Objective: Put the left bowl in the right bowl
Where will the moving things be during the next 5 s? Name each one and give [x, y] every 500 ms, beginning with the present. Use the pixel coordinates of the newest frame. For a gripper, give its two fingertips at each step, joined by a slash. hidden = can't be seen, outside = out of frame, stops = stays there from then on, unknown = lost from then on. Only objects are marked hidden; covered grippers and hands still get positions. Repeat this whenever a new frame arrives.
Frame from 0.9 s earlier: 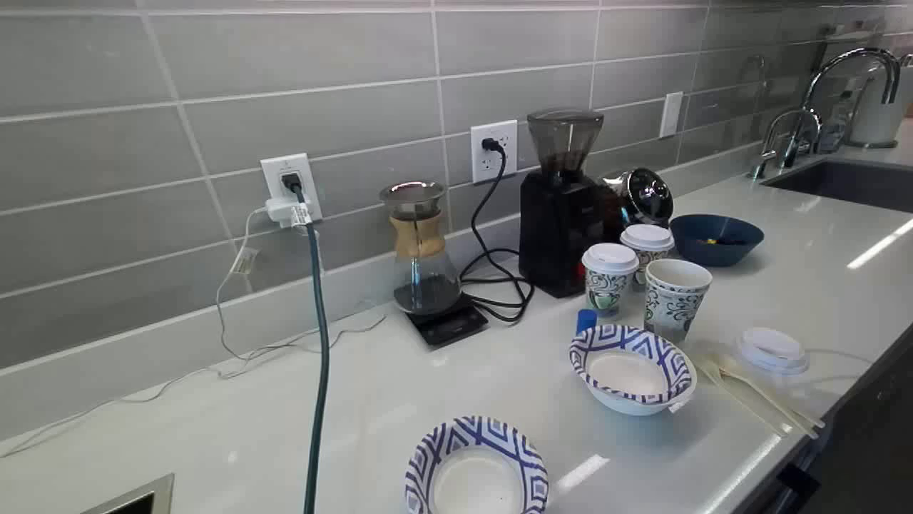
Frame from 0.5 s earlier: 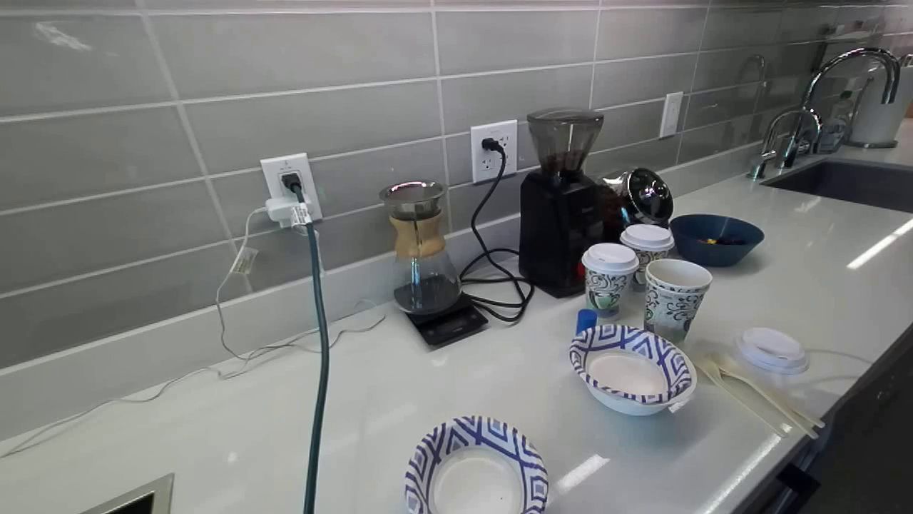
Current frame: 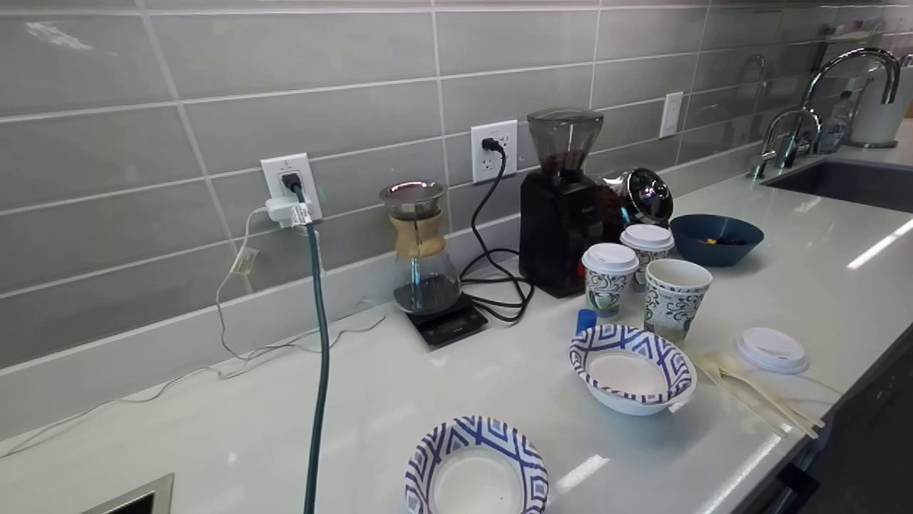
blue and white patterned paper bowl: [476, 478] [476, 478] [476, 478] [476, 478] [476, 478] [476, 478] [476, 478] [476, 478] [476, 478] [476, 458] [491, 381]
gripper: outside [855, 402]/[801, 422] [713, 419]/[639, 435] [682, 455]/[610, 478] [681, 455]/[609, 479] [656, 466]/[582, 488] [603, 465]/[531, 481] [560, 464]/[498, 473] [538, 462]/[512, 465] [524, 445]/[520, 446] [536, 382]/[532, 382]

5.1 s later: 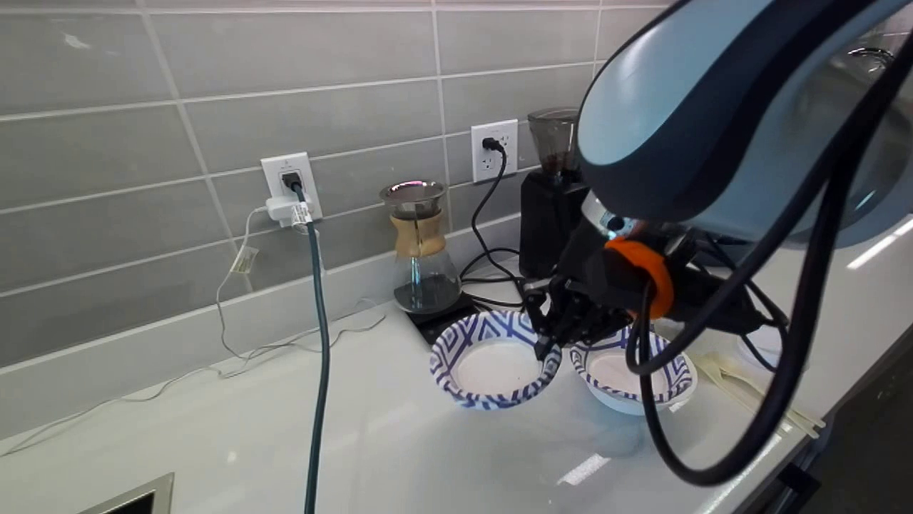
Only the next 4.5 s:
blue and white patterned paper bowl: [495, 360] [568, 331] [634, 311] [642, 339] [633, 343] [632, 354] [631, 364] stops
gripper: [544, 355]/[541, 355] [618, 291]/[614, 290] [684, 315]/[680, 314] [690, 337]/[686, 336] [679, 339]/[675, 338] [685, 344]/[662, 338] [726, 330]/[662, 326] [780, 299]/[694, 308] [784, 303]/[701, 314] [784, 268]/[713, 268]

